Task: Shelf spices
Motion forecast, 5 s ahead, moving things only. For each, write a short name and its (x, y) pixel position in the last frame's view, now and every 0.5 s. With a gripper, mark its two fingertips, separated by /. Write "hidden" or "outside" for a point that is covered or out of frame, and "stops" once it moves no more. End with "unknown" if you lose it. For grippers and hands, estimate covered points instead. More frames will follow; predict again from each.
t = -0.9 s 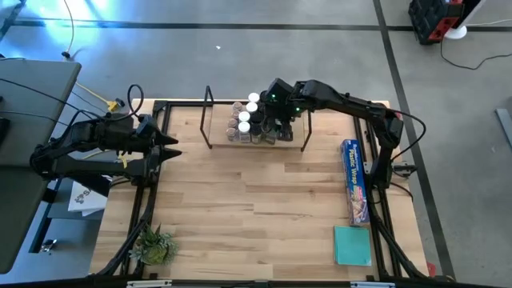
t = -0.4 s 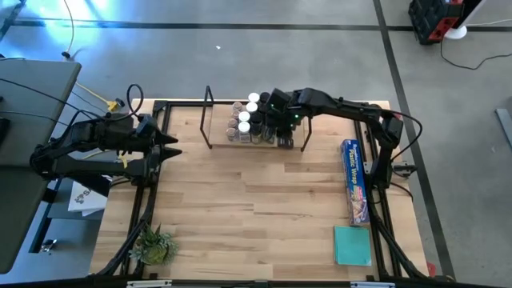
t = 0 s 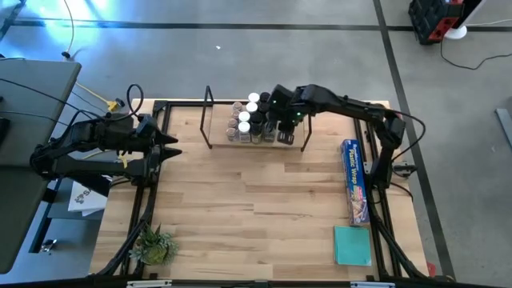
robot's left gripper: (178, 141)/(182, 152) (180, 133)/(184, 143) (174, 118)/(182, 127) (173, 116)/(182, 124) (174, 120)/(182, 127) (151, 120)/(155, 129) (194, 143)/(195, 153) (202, 153)/(203, 163) (201, 148)/(203, 160) stops
robot's right gripper: (280, 130)/(281, 126) (309, 135)/(309, 134) (317, 155)/(317, 155) (324, 163)/(324, 163) (326, 169)/(326, 169) (322, 169)/(322, 169) (321, 170)/(321, 170) (321, 170)/(321, 170) (321, 170)/(321, 170) (321, 170)/(321, 170) (324, 175)/(324, 175)

